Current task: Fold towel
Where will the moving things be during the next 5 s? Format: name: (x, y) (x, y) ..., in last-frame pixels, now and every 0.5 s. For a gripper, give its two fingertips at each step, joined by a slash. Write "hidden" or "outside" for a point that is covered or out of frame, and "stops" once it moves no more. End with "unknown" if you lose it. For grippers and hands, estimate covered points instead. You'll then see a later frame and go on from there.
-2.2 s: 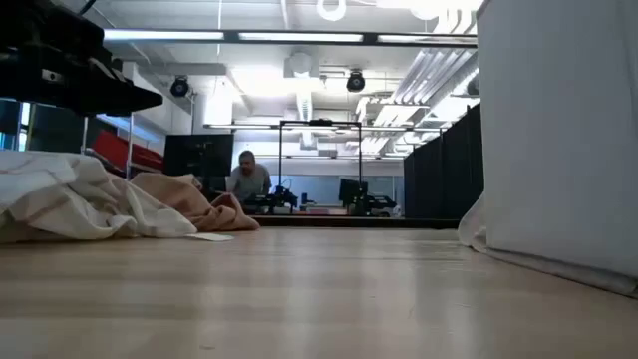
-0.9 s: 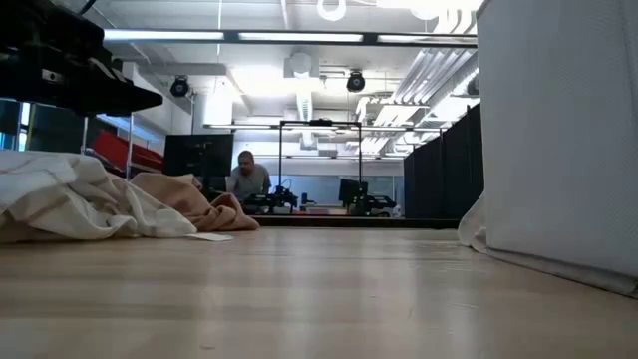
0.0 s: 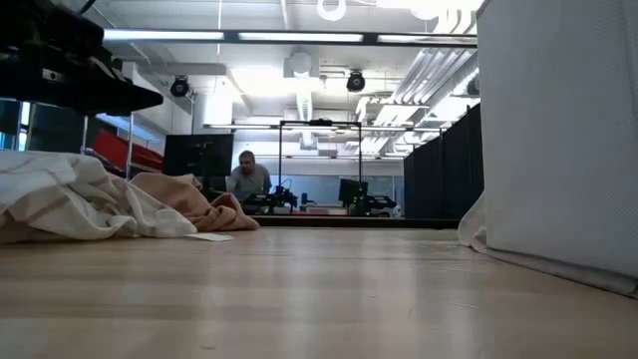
beige fabric storage box: (568, 138) (568, 138) (568, 138) (568, 138) (568, 138) (568, 138) (568, 138) (562, 138) (469, 40) (385, 107) (373, 141)
robot's left gripper: (162, 99)/(162, 99) (161, 8)/(161, 8) outside outside outside outside (203, 18)/(203, 18) (186, 31)/(186, 31) (149, 21)/(149, 21) (135, 22)/(135, 22) (123, 32)/(123, 32)
robot's right gripper: (502, 118)/(501, 118) (494, 19)/(494, 19) outside outside outside outside outside outside outside (435, 98)/(435, 98) (422, 152)/(422, 152)

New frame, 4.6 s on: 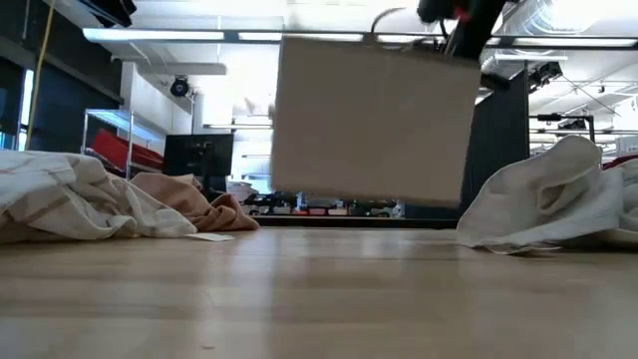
beige fabric storage box: (374, 122) (373, 145) (373, 165) stops
white faintly checked towel: (558, 201) (558, 201) (558, 201) (558, 201) (558, 201) (558, 201) (558, 196) (557, 172) (535, 152) (426, 152) (318, 152)
robot's left gripper: (130, 25)/(130, 25) (123, 32)/(123, 32) (129, 33)/(129, 33) (129, 33)/(129, 33) (131, 35)/(131, 35) (157, 39)/(157, 39) (157, 74)/(157, 74) (165, 92)/(165, 92) (168, 93)/(168, 93) (233, 42)/(233, 42) (261, 62)/(262, 61)
robot's right gripper: (432, 114)/(432, 114) (420, 153)/(420, 153) (431, 149)/(431, 149) (427, 148)/(437, 150) (424, 66)/(437, 75) outside/(504, 2) (590, 101)/(576, 113) (573, 178)/(571, 178) outside outside outside

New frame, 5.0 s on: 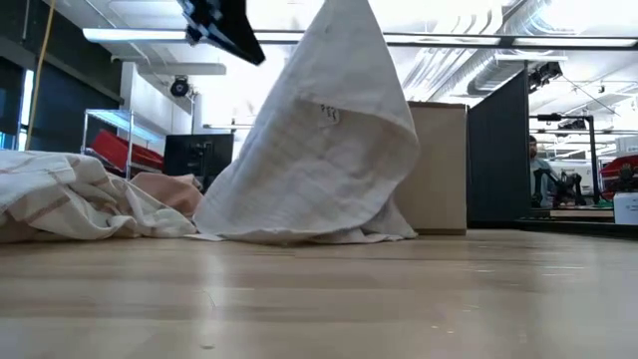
white faintly checked towel: (318, 152) (317, 150) (317, 149) (315, 148) (308, 140) (274, 127) (224, 189) (239, 204) (242, 211) stops
robot's left gripper: (261, 62)/(262, 61) (300, 88)/(308, 79) (288, 89)/(298, 81) (321, 71)/(328, 59) (296, 2)/(296, 1) outside outside outside (163, 3)/outside (43, 5)/outside outside

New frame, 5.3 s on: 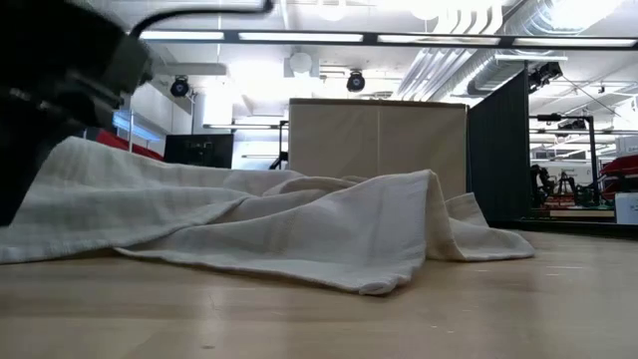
white faintly checked towel: (244, 214) (236, 204) (228, 194) (219, 184) (226, 189) (222, 187) (220, 185) (222, 185) (284, 166) (369, 164) (390, 121)
robot's left gripper: outside (4, 268)/outside (40, 130)/(39, 130) (75, 9)/(75, 8) (96, 23)/(96, 22) (85, 16)/(85, 15) (83, 15)/(83, 14) (88, 18)/(88, 17) outside outside outside
robot's right gripper: outside outside outside outside (418, 88)/(417, 89) (429, 192)/(405, 181) (398, 212)/(377, 197) (382, 205)/(382, 205) outside outside outside

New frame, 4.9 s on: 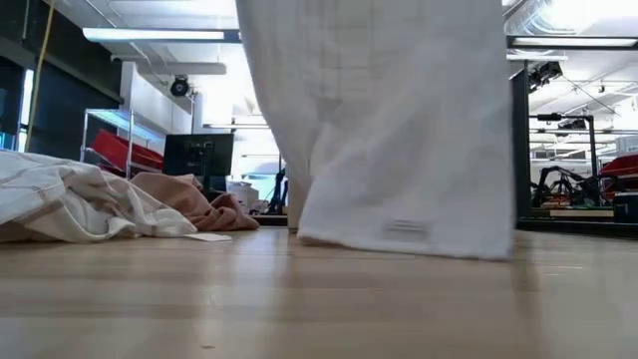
white faintly checked towel: (388, 122) (401, 118) (420, 124) (372, 142) (348, 148) (361, 130) (341, 122) (327, 158) (328, 181) (375, 190) (376, 190)

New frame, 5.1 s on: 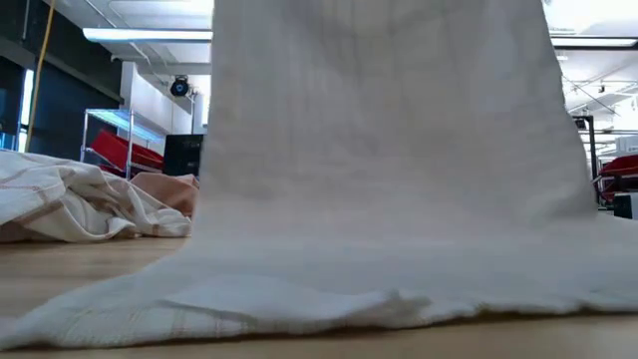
white faintly checked towel: (374, 189) (294, 179) (222, 173) (149, 166) (178, 177) (177, 176) (164, 171) (160, 170) (155, 172) (179, 160) (199, 160)
robot's right gripper: outside outside outside outside outside (346, 72)/(343, 79) (274, 105)/(266, 120) (256, 179)/(254, 185) (255, 256)/(254, 256) (325, 107)/(325, 107) (451, 141)/(450, 142)

